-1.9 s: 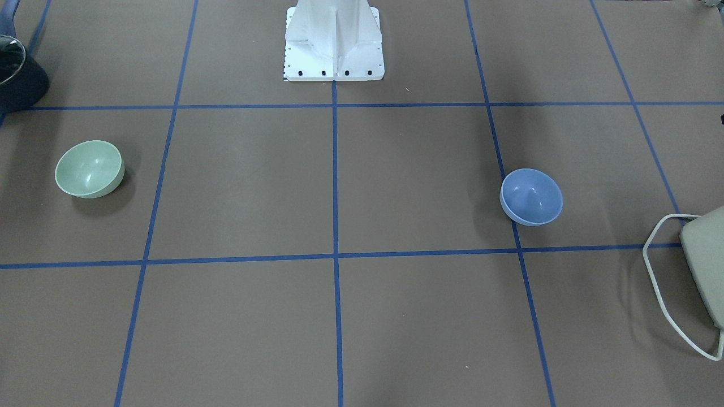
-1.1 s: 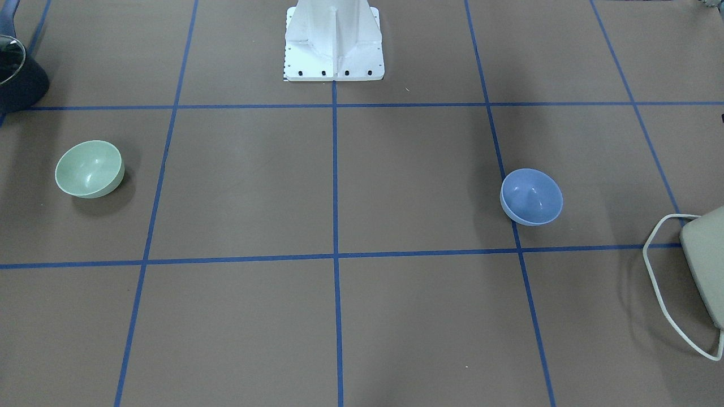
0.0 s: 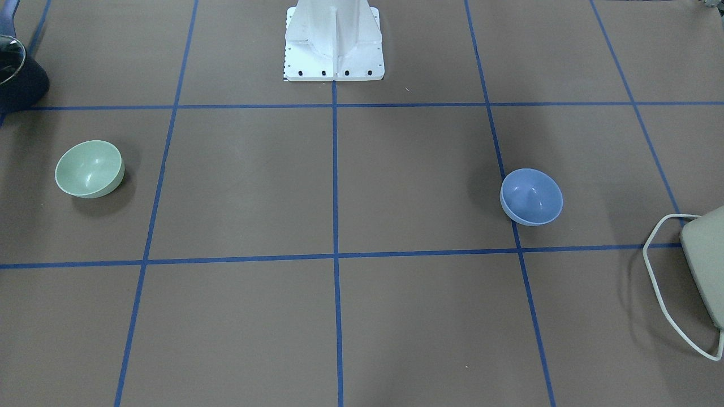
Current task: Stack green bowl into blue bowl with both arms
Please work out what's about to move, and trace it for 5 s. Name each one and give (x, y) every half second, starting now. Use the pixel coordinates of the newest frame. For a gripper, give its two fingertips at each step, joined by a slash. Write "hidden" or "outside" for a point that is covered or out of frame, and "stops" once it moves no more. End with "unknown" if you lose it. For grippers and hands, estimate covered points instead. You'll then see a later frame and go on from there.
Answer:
blue bowl: (532, 197) (532, 197) (532, 197) (531, 197) (528, 198) (493, 191) (424, 186) (351, 181) (332, 179) stops
robot's left gripper: outside (672, 185)/(628, 172) (607, 192)/(567, 184) (577, 200)/(552, 195) (555, 207)/(554, 206) (527, 199)/(525, 198) (412, 183)/(410, 183) (365, 184)/(364, 184) (361, 182)/(360, 182) (369, 183)/(356, 181) (448, 168)/(404, 158)

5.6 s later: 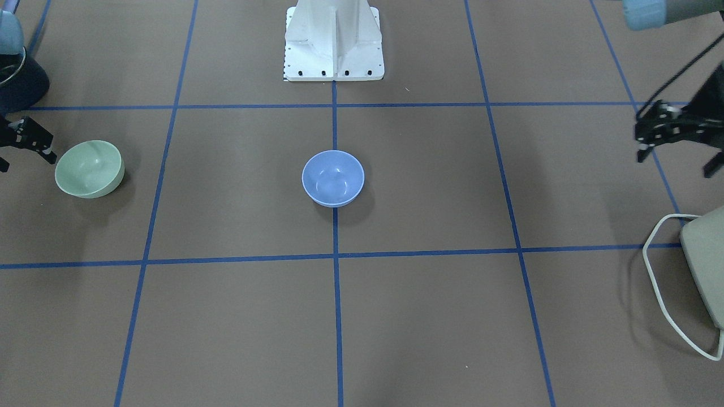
green bowl: (89, 168) (89, 168) (89, 168) (96, 170) (107, 172) (171, 166) (248, 163) (331, 161) (332, 166) (333, 171) (334, 174)
robot's left gripper: (700, 174)/(639, 160) outside outside outside outside outside outside stops
robot's right gripper: (54, 163)/(10, 170) (74, 155)/(31, 163) (74, 167)/(51, 171) (73, 179)/(68, 180) (80, 181)/(78, 181) (134, 180)/(132, 181) (243, 159)/(241, 159) (303, 162)/(301, 162) (308, 173)/(306, 173) stops

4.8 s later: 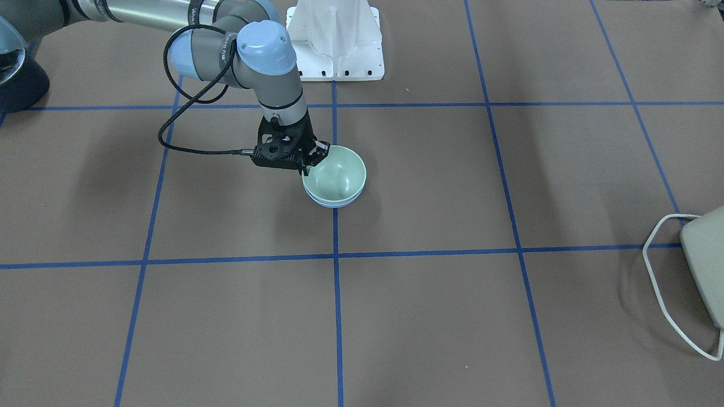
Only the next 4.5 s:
robot's right gripper: (308, 176)/(306, 176) (312, 176)/(305, 175) (311, 188)/(272, 183) (194, 230)/(145, 229) (19, 230)/outside outside outside stops

